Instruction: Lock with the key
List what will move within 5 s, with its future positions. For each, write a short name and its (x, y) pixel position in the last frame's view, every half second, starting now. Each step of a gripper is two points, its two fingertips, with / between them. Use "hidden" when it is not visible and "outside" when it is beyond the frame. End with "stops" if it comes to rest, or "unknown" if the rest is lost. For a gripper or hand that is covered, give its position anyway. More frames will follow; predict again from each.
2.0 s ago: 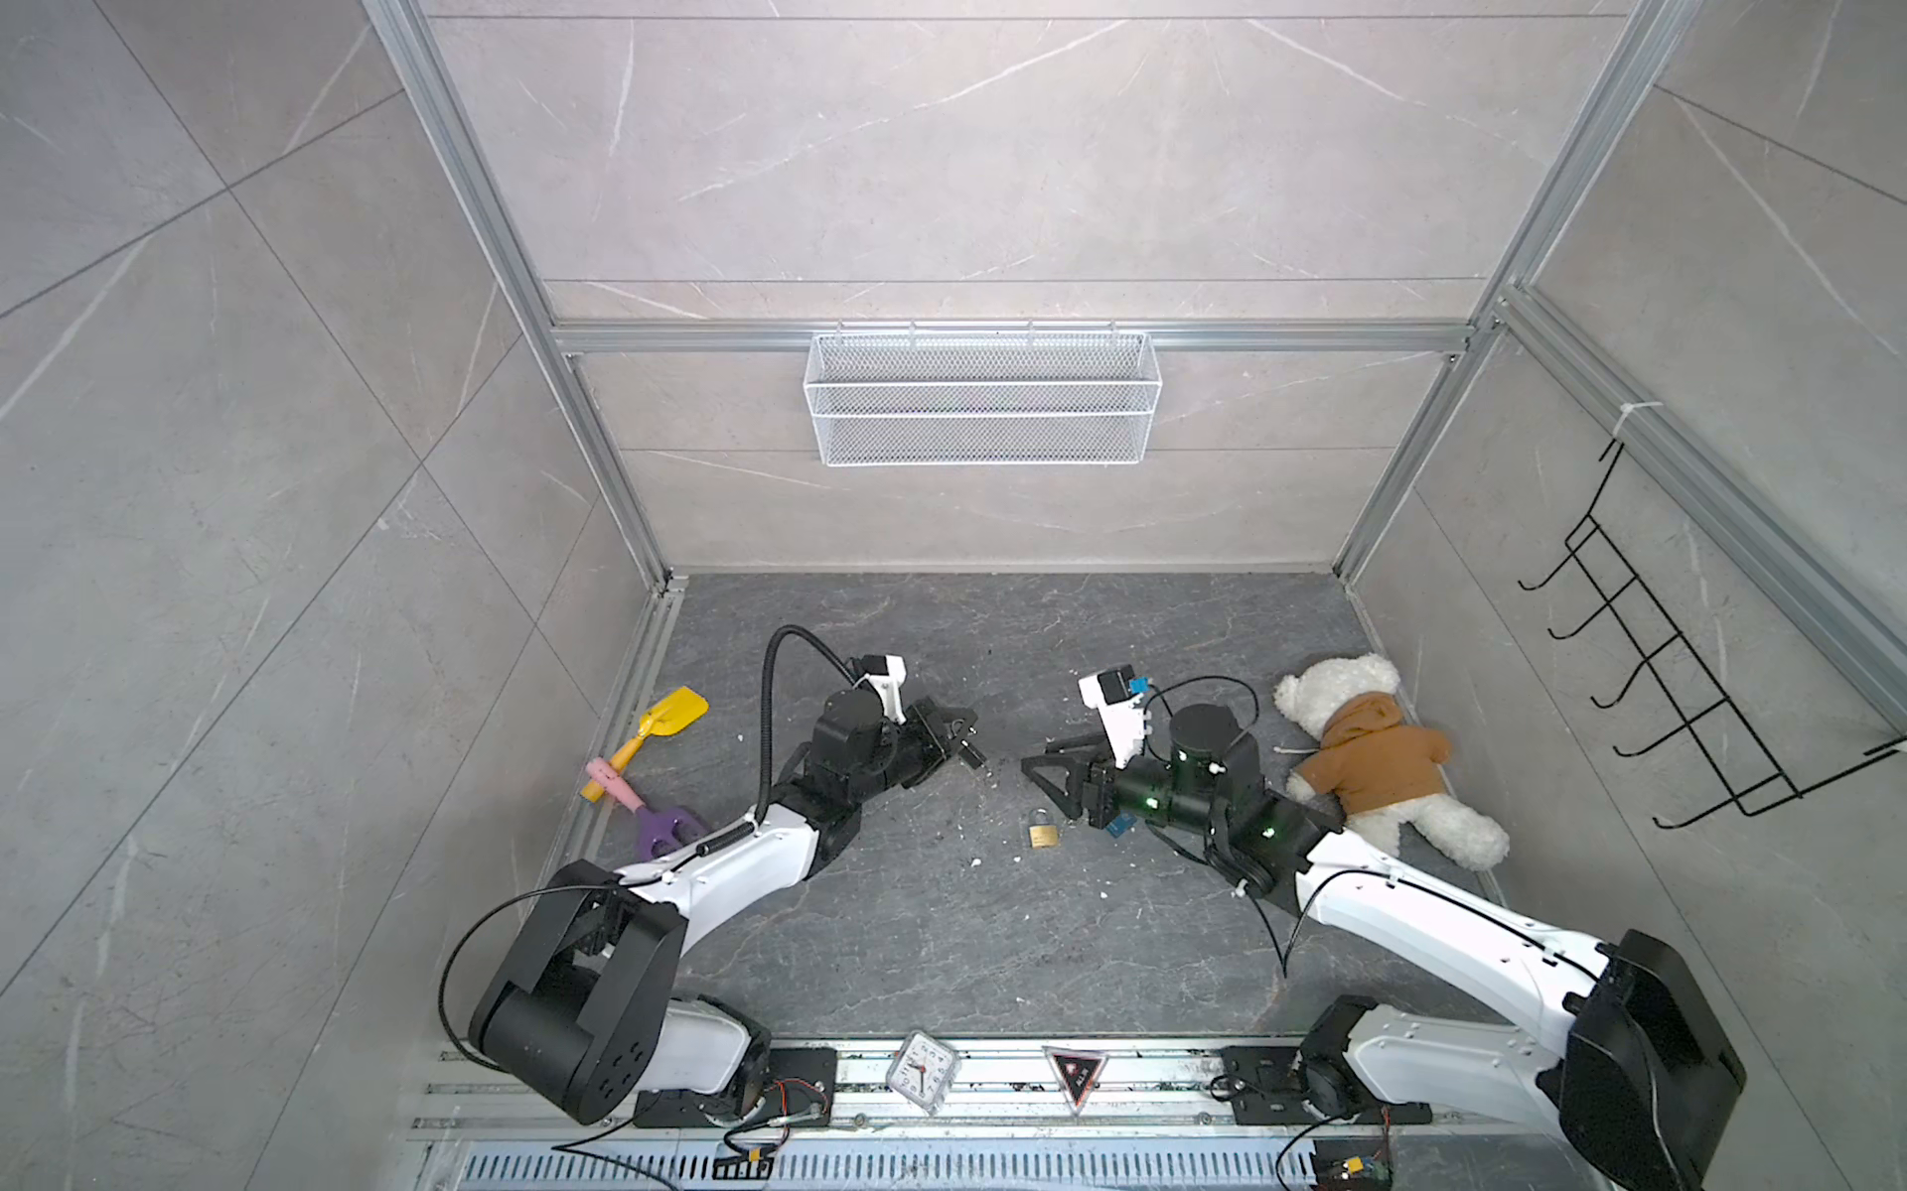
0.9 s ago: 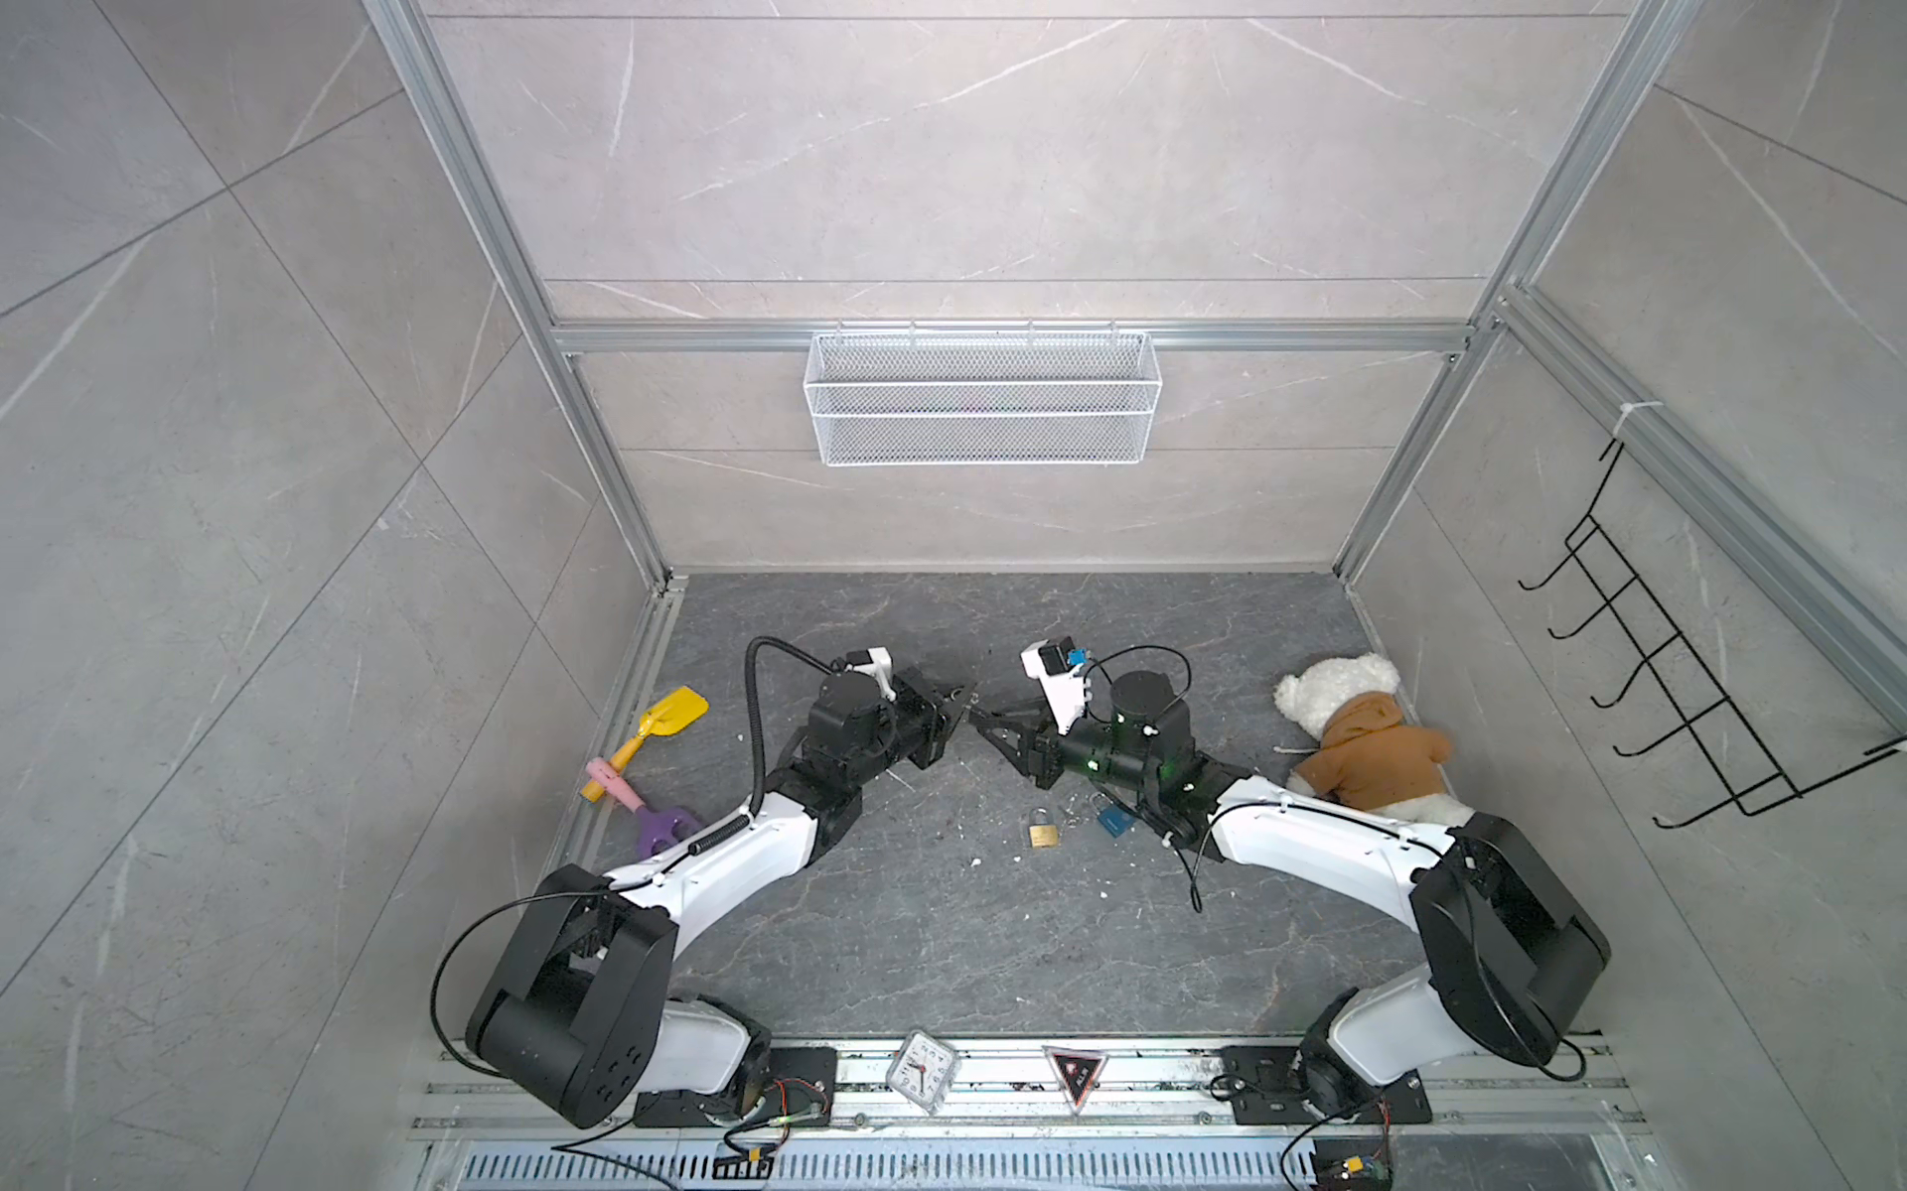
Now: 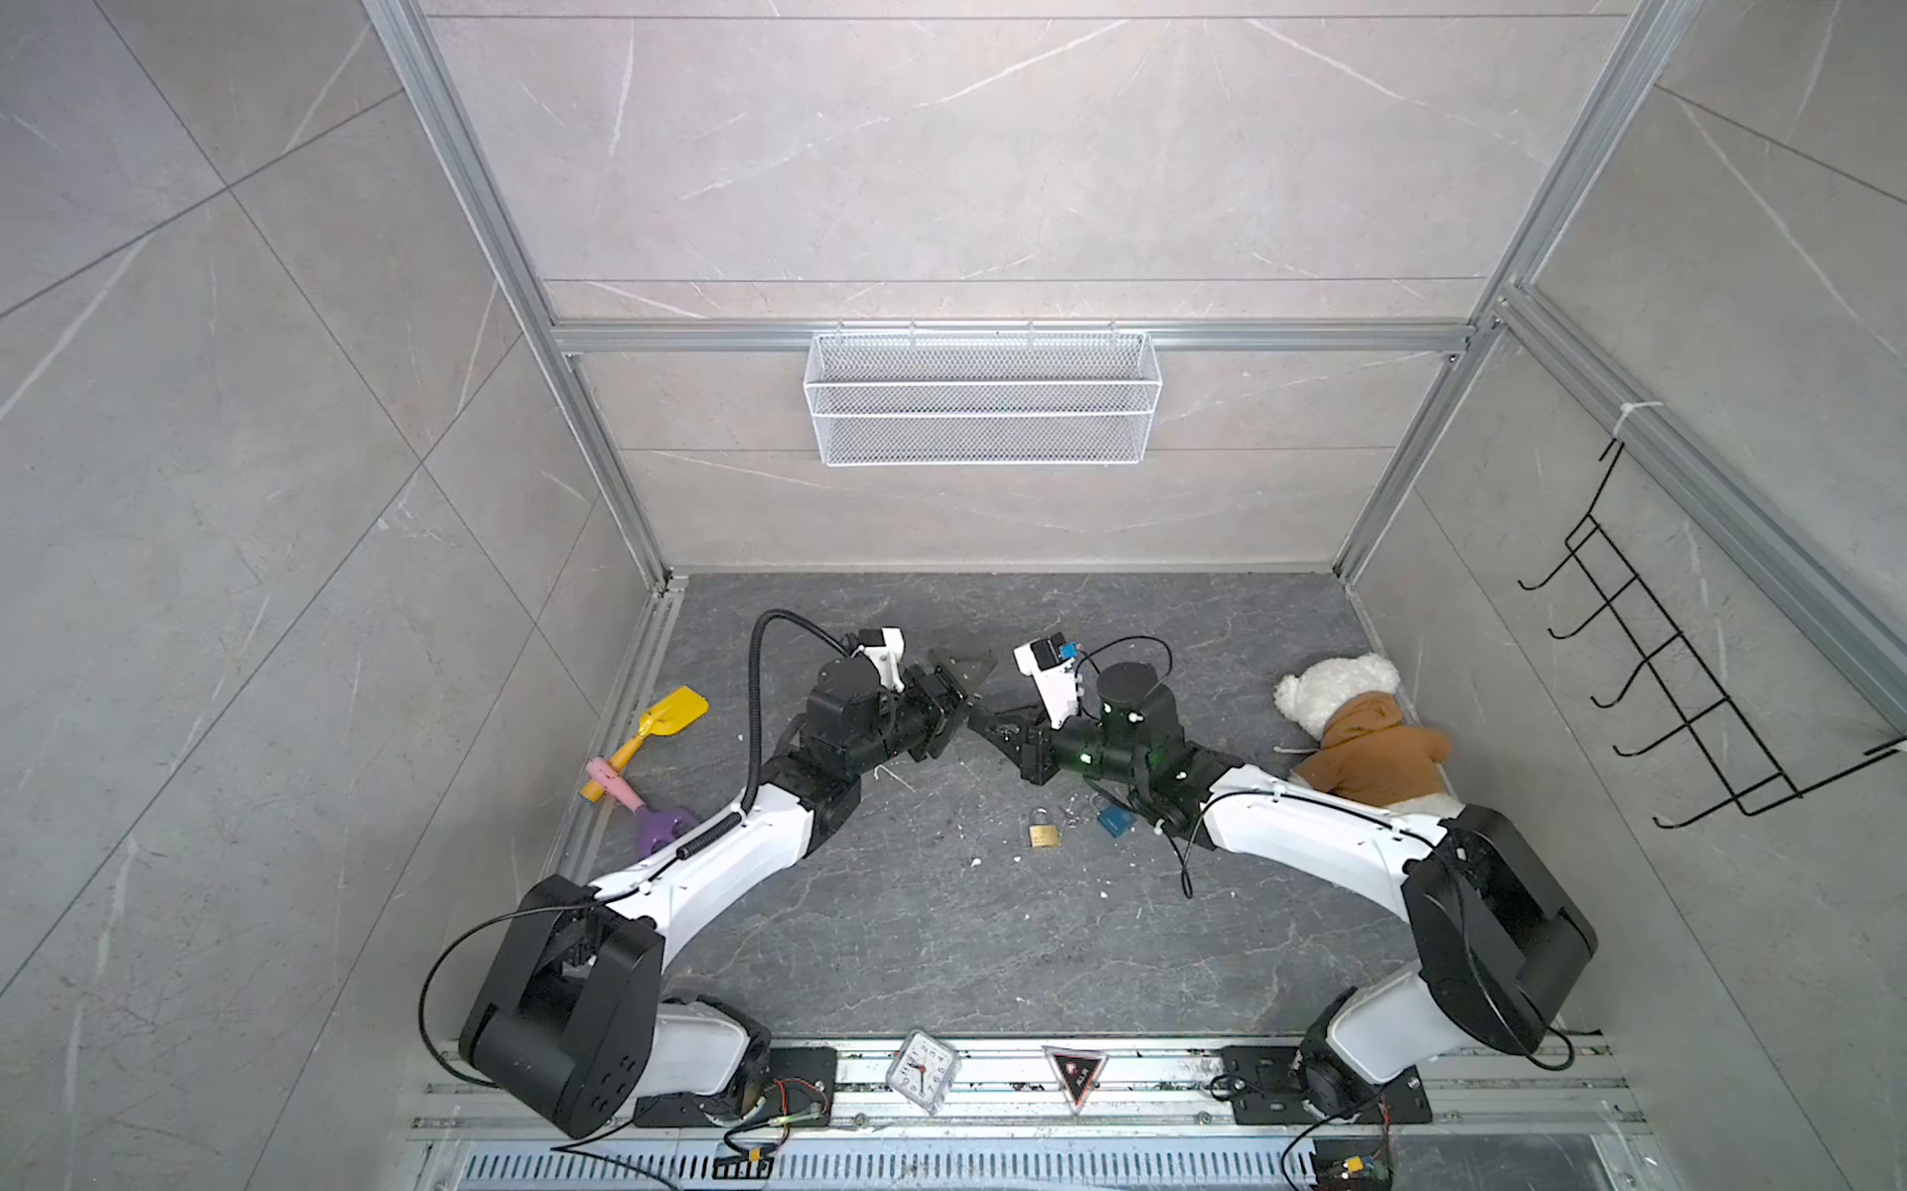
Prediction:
black padlock: (957, 694) (976, 721) (995, 744) (1005, 744) (1011, 741) (1015, 738) (1017, 737) (1020, 735) stops
small silver key: (974, 709) (1006, 736) (1035, 758) (1037, 752) (1037, 747) (1038, 743) stops
left gripper: (953, 679)/(962, 706) (978, 709)/(980, 731) (1001, 735)/(998, 753) (1012, 735)/(1009, 752) (1020, 732)/(1017, 747) stops
right gripper: (980, 709)/(968, 718) (1009, 736)/(1002, 748) (1035, 757)/(1032, 772) (1037, 749)/(1035, 763) (1040, 744)/(1037, 755) (1041, 740)/(1040, 752) stops

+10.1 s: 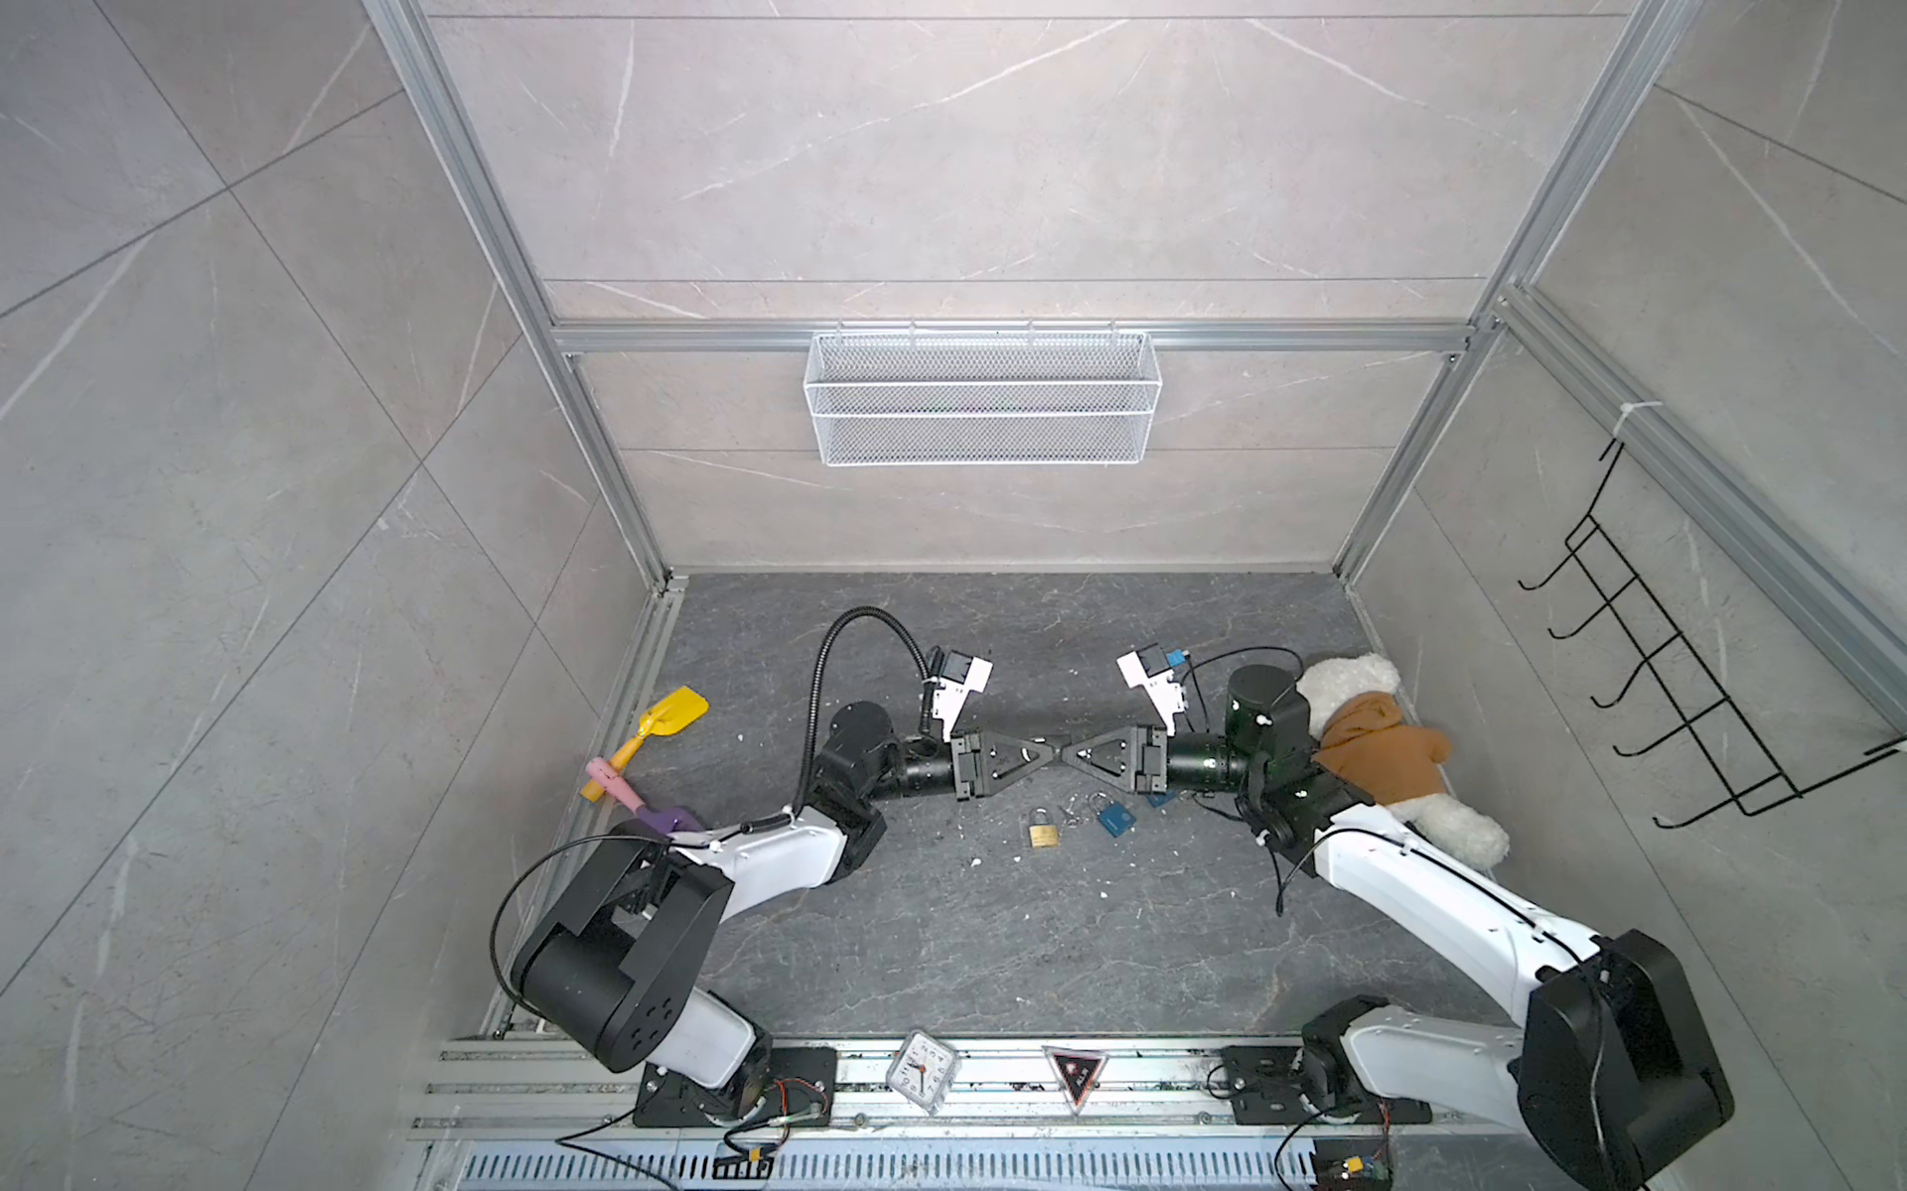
black padlock: (1040, 750) (1040, 755) (1040, 759) (1037, 757) (1037, 754) (1039, 753) (1040, 753) (1039, 754) (1037, 756) (1023, 770) (1000, 793)
small silver key: (1061, 750) (1065, 755) (1070, 759) (1067, 757) (1067, 754) (1067, 753) (1067, 753) (1066, 754) (1064, 756) (1049, 768) (1024, 786)
left gripper: (1034, 744)/(1037, 759) (1034, 749)/(1035, 764) (1034, 753)/(1034, 768) (1032, 751)/(1032, 766) (1031, 748)/(1031, 763) (1033, 747)/(1033, 762) (1034, 747)/(1034, 762) (1033, 748)/(1033, 763) (1032, 750)/(1032, 765) (1018, 764)/(1019, 780) (998, 787)/(999, 803)
right gripper: (1067, 747)/(1067, 756) (1079, 747)/(1077, 758) (1091, 747)/(1088, 759) (1083, 747)/(1083, 759) (1082, 750)/(1082, 762) (1082, 748)/(1082, 760) (1078, 745)/(1078, 757) (1075, 746)/(1075, 758) (1073, 749)/(1073, 761) (1057, 760)/(1057, 772) (1030, 777)/(1030, 789)

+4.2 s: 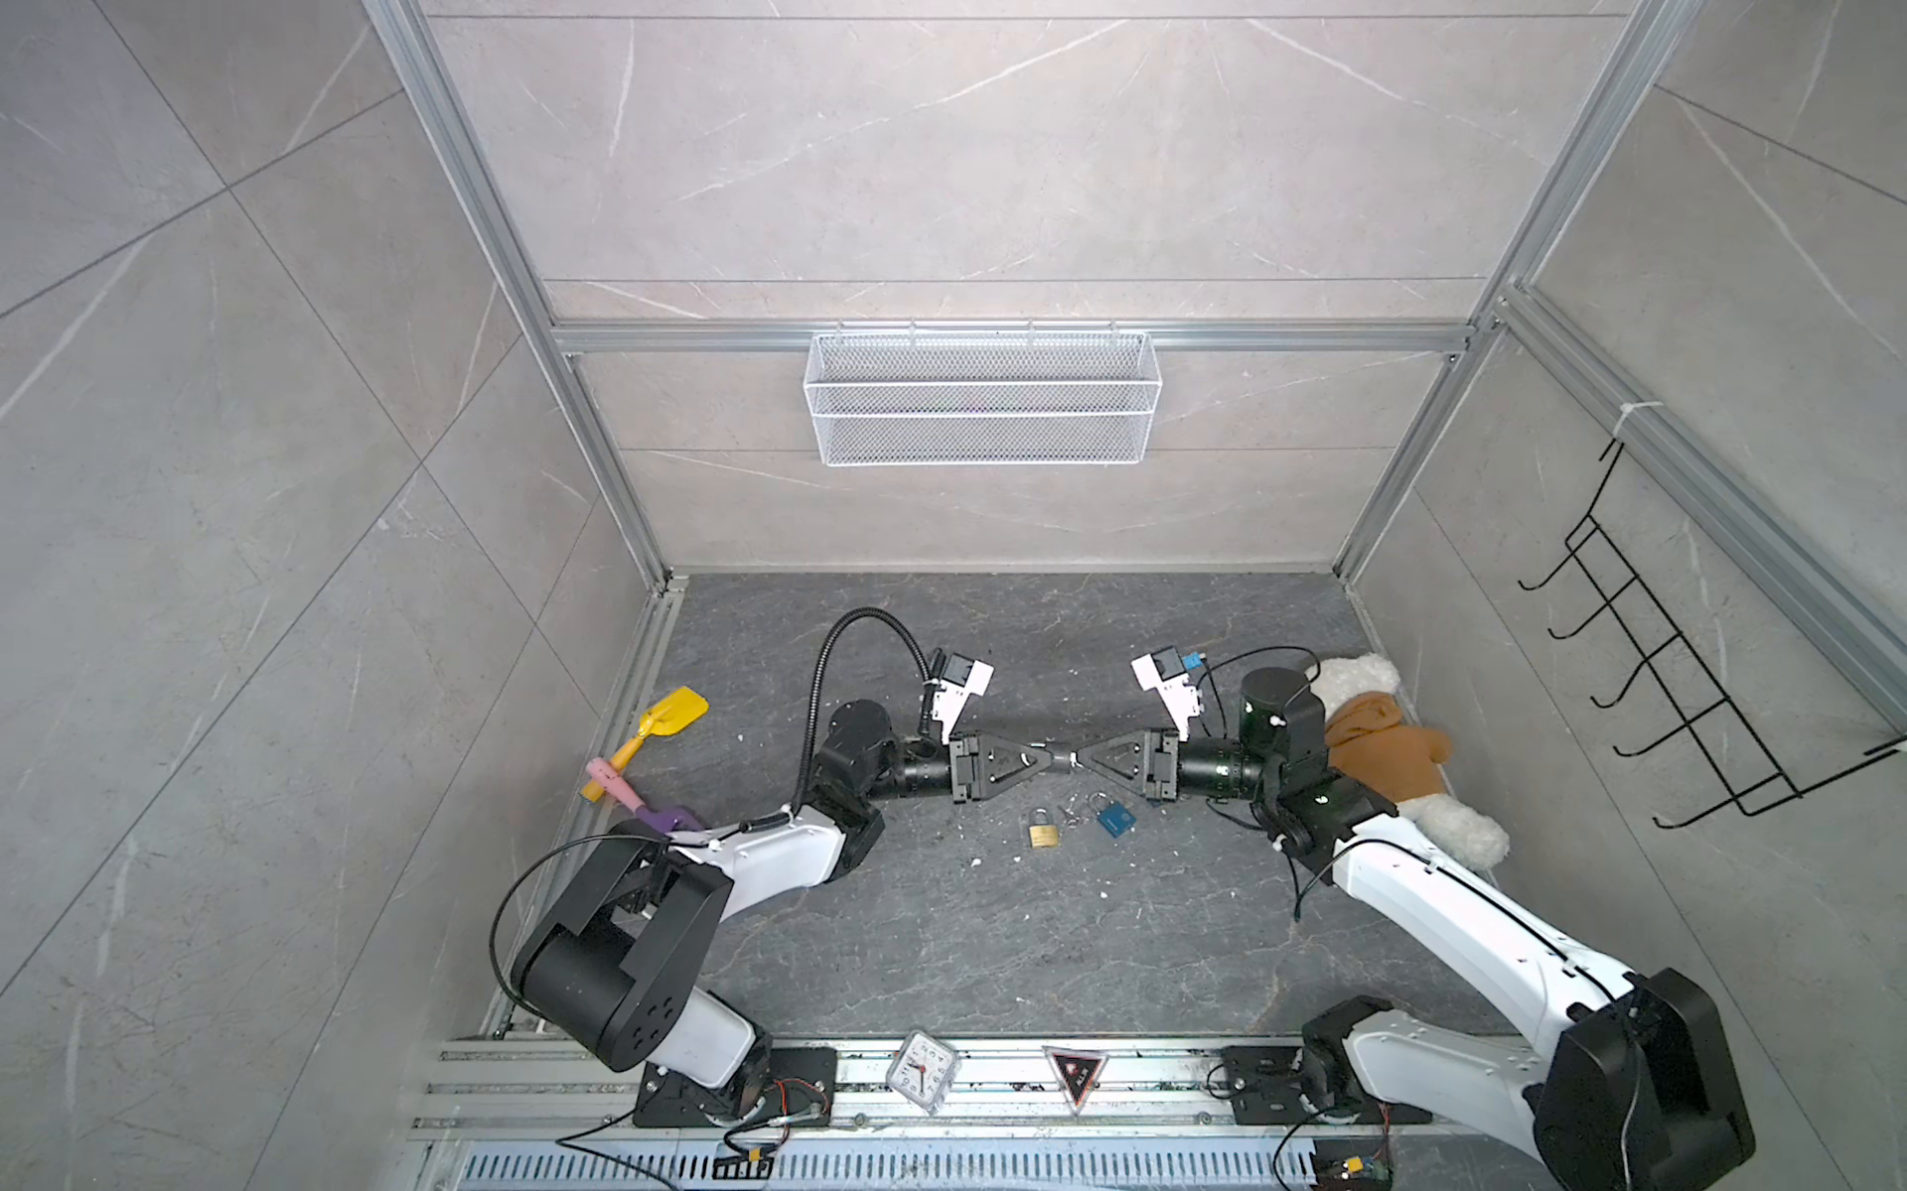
black padlock: (1037, 756) (1014, 779) (991, 802) (968, 825) (962, 828) (962, 846) stops
small silver key: (1064, 756) (1039, 775) (1014, 794) (989, 813) (983, 816) hidden hidden hidden (980, 848) stops
left gripper: (1031, 750)/(1031, 765) (1010, 773)/(1011, 789) (989, 796)/(991, 813) (968, 819)/(971, 837) (967, 819)/(968, 838) (975, 840)/(968, 860) (976, 862)/(964, 880) (972, 855)/(960, 873) (961, 836)/(948, 857) (926, 756)/(920, 796) (816, 760)/(812, 794)
right gripper: (1073, 750)/(1073, 762) (1046, 767)/(1046, 779) (1019, 784)/(1019, 796) (992, 801)/(992, 813) (982, 808)/(983, 821) (989, 815)/(992, 830) (986, 826)/(989, 841) (986, 833)/(989, 845) (998, 813)/(1004, 836) (1043, 726)/(1063, 786) (1134, 730)/(1145, 795)

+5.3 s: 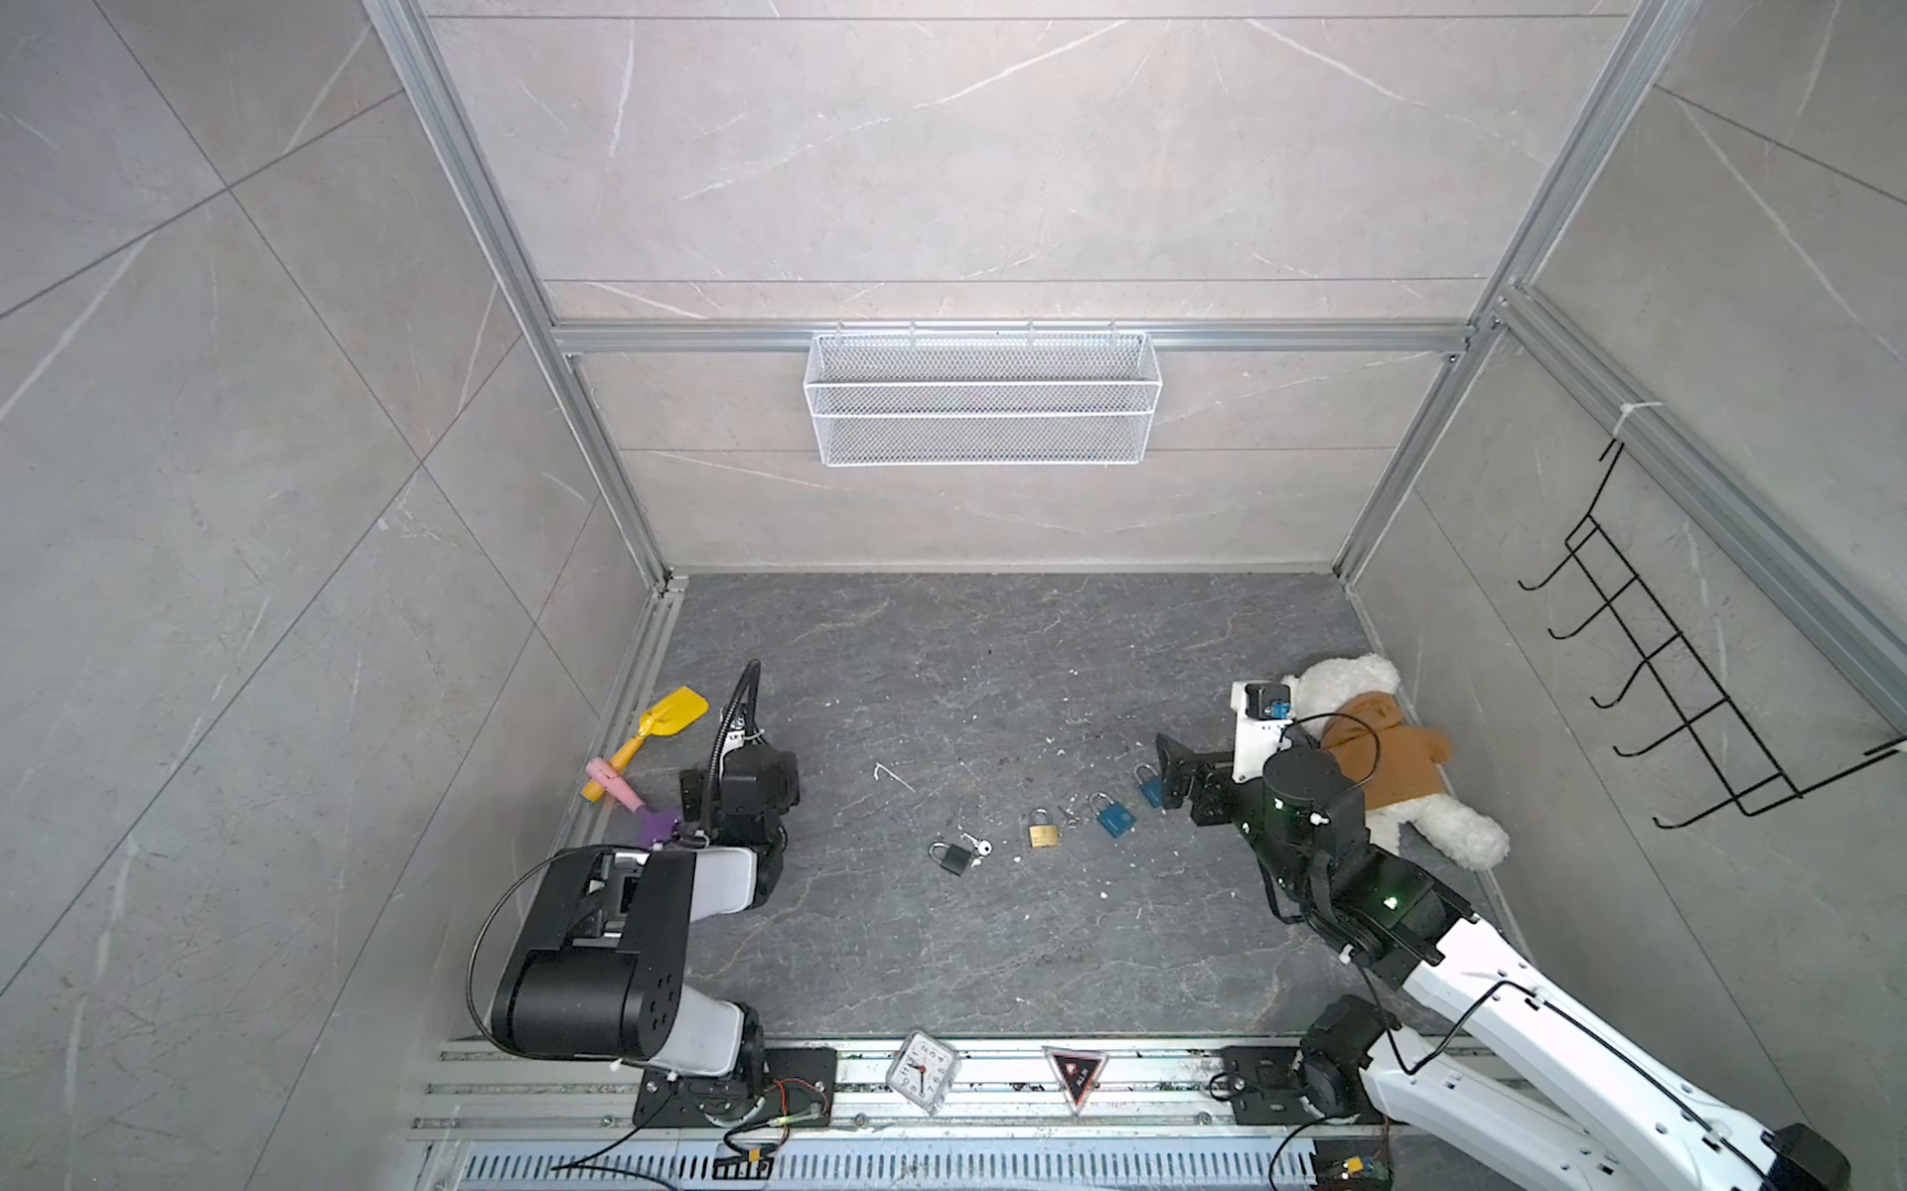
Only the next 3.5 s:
right gripper: (1159, 735)/(1168, 801) (1192, 740)/(1192, 791) (1208, 736)/(1205, 783) (1211, 725)/(1206, 777) stops

